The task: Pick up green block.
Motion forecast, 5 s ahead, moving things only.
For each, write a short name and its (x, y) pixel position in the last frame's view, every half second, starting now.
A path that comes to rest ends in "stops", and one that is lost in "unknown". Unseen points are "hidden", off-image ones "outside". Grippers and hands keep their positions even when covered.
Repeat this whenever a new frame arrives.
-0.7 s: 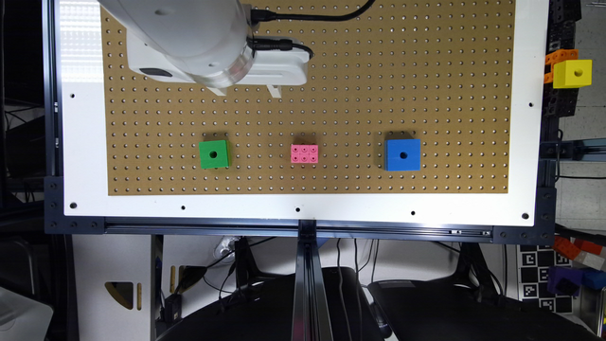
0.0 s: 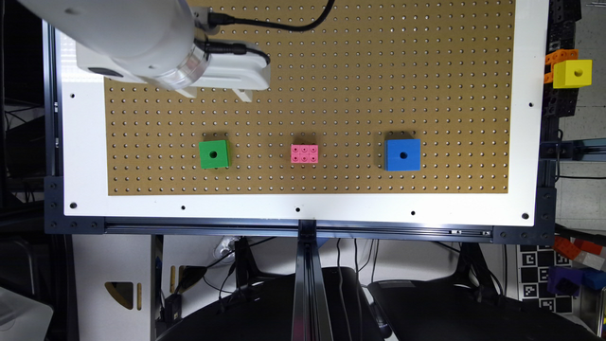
gripper: (217, 92) (202, 119) (196, 122) (180, 133) (181, 139) (193, 140) (199, 147) (206, 150) (210, 151) (212, 154) (214, 156)

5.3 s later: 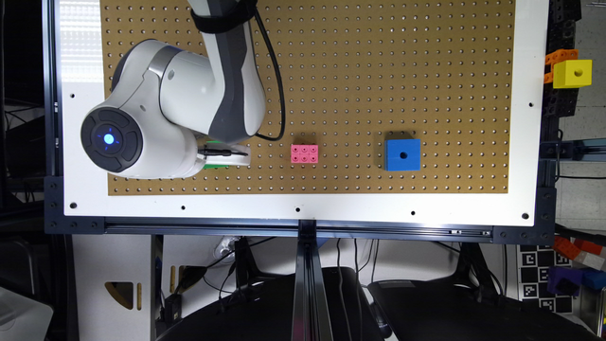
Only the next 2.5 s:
green block: (214, 154) (216, 154) (214, 155) (205, 153) (194, 151) (189, 150)
gripper: (215, 157) (215, 157) (215, 157) (208, 157) (193, 154) (187, 152)

